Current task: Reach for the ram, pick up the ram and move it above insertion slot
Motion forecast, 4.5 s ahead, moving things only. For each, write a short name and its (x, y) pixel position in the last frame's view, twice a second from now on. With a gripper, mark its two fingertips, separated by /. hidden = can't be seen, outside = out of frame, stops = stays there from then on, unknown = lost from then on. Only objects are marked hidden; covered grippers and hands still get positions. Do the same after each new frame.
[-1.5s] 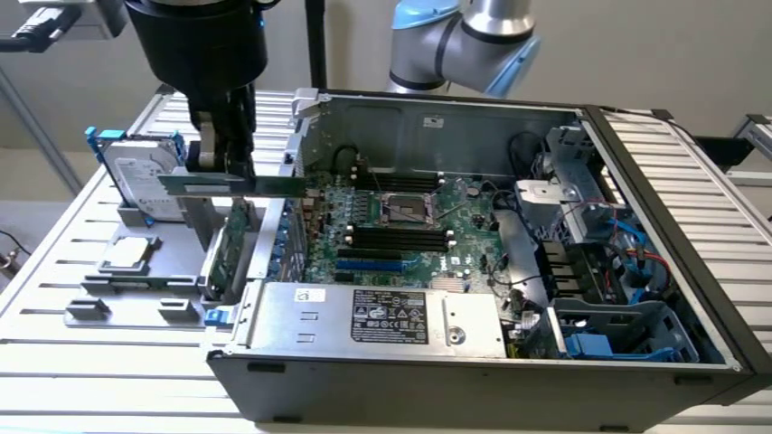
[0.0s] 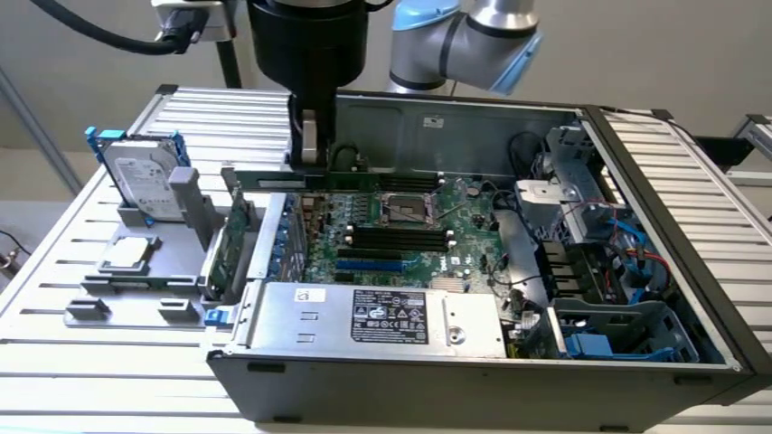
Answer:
green RAM stick: (306, 181) (324, 172) (339, 164) (353, 156) (366, 150) (379, 144) (393, 140) (399, 141) stops
gripper: (324, 168)/(325, 171) (339, 160)/(340, 163) (350, 150)/(350, 152) (360, 141)/(361, 143) (369, 132)/(370, 134) (378, 124)/(379, 126) (390, 120)/(391, 122) (399, 119)/(399, 121) stops

